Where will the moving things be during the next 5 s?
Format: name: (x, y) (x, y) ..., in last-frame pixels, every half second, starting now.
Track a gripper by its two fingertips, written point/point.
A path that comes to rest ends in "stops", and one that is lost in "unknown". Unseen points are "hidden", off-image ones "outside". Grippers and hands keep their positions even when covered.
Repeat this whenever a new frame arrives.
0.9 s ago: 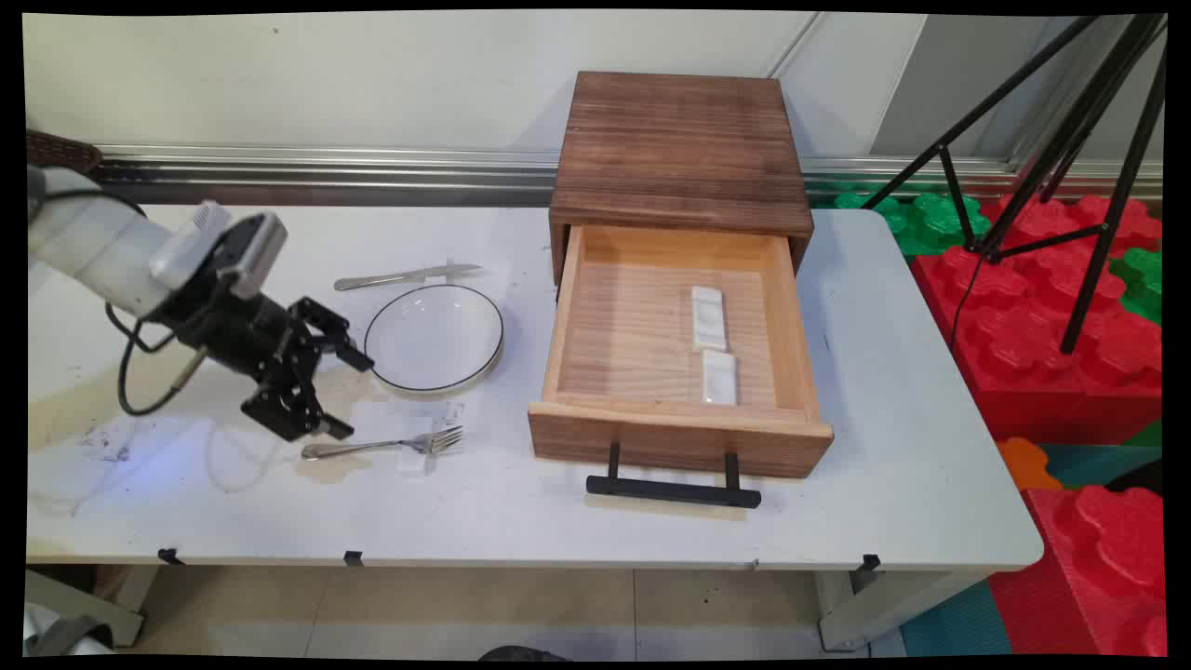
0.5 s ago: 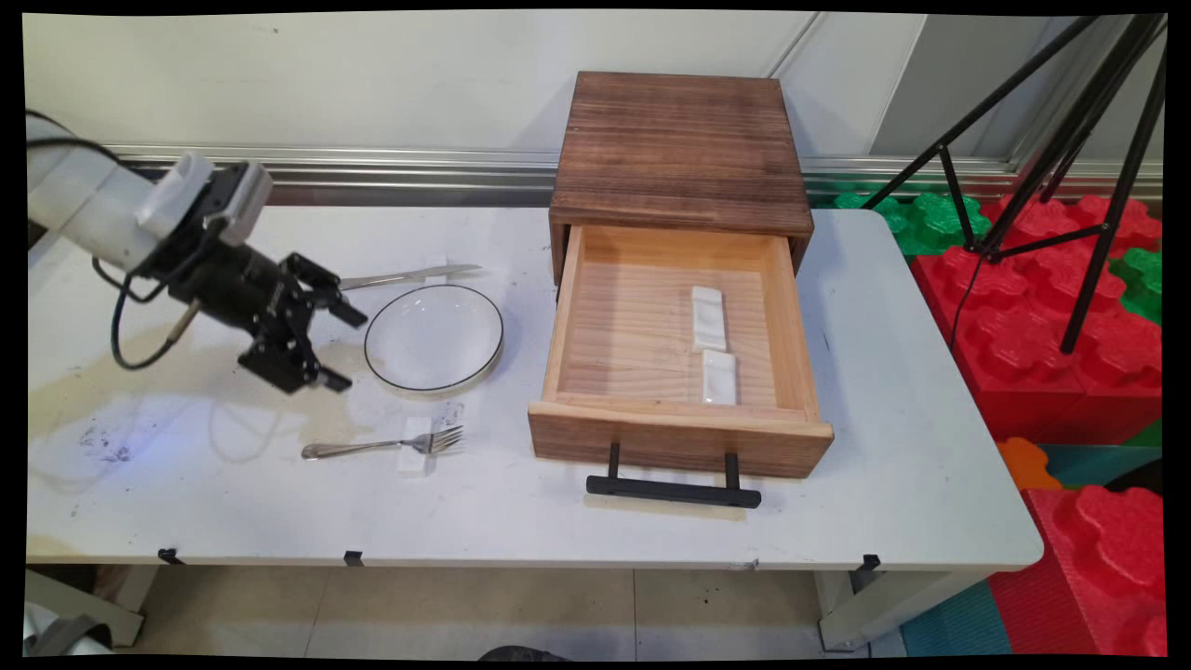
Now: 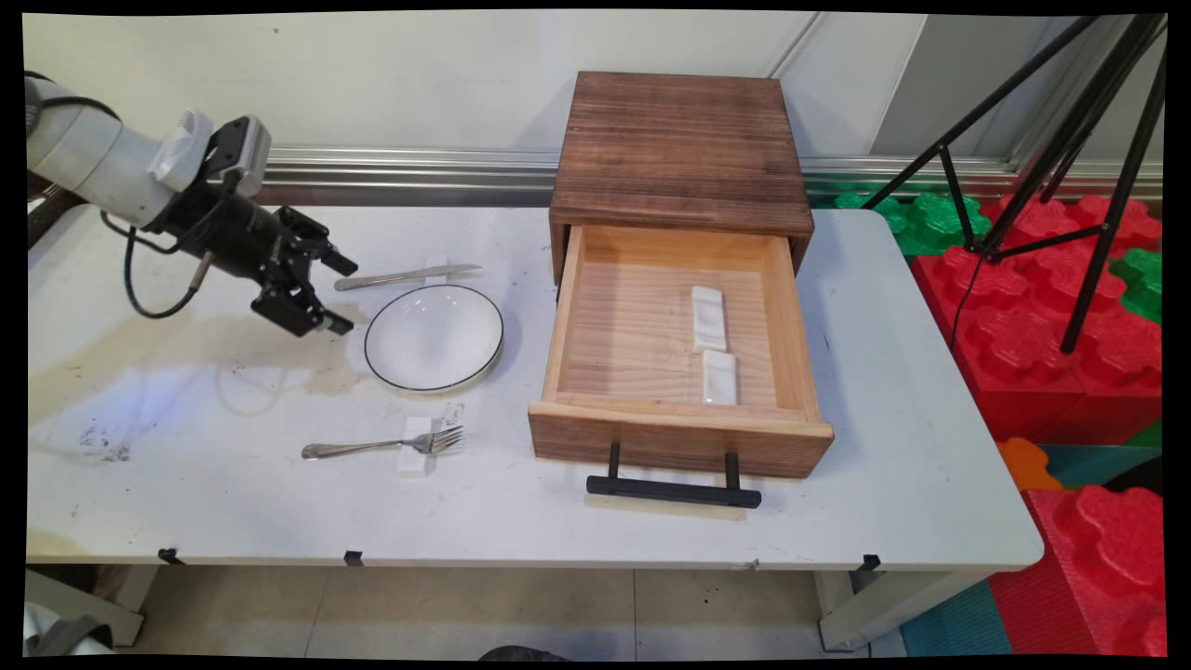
silver table knife: (408, 275) (408, 275) (408, 275) (408, 275) (408, 275) (408, 275) (408, 274) (408, 274) (403, 266) (399, 246) (416, 207)
black robot gripper: (350, 328)/(355, 270) (358, 302)/(357, 247) (363, 293)/(359, 239) (371, 290)/(367, 237) (381, 291)/(380, 239) (388, 293)/(388, 243) (394, 287)/(396, 259) (396, 281)/(400, 272) (392, 275)/(397, 266) (388, 256)/(394, 246) (401, 219)/(409, 208)

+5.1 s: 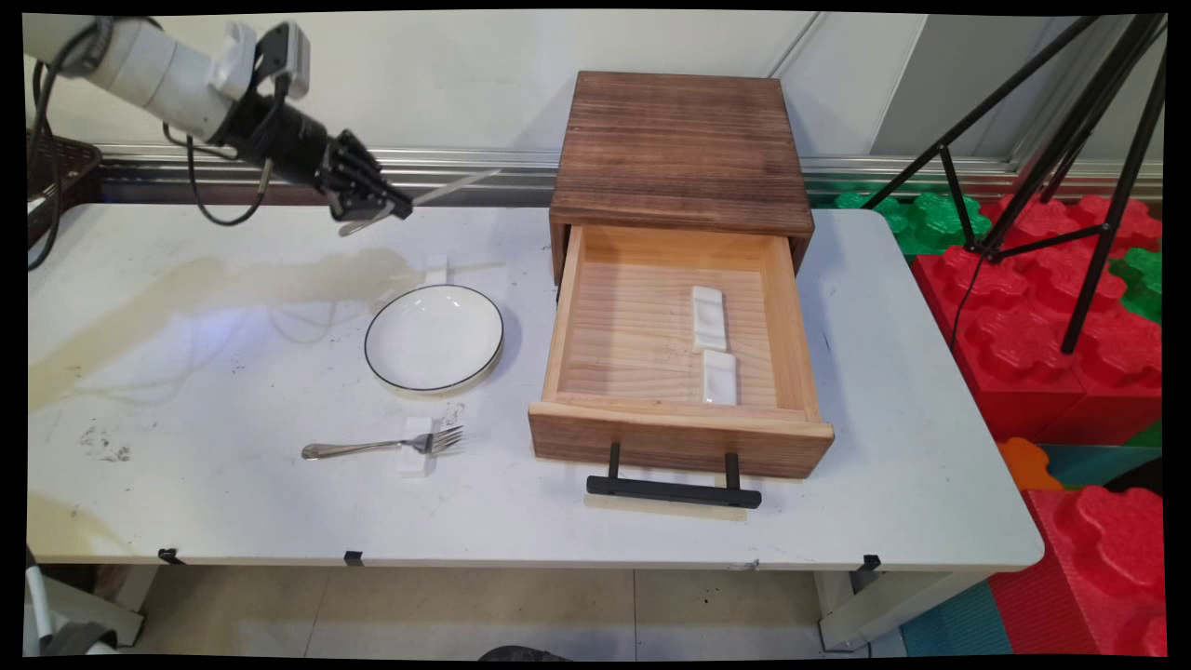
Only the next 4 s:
silver table knife: (419, 201) (464, 164) (538, 155) (615, 170) (679, 211) (713, 251) (709, 282) (695, 298) (686, 308)
black robot gripper: (404, 214)/(411, 203) (449, 179)/(457, 166) (517, 174)/(525, 161) (591, 189)/(599, 176) (656, 227)/(663, 214) (696, 264)/(703, 251) (692, 293)/(698, 280) (677, 309)/(682, 297) (669, 317)/(673, 306)

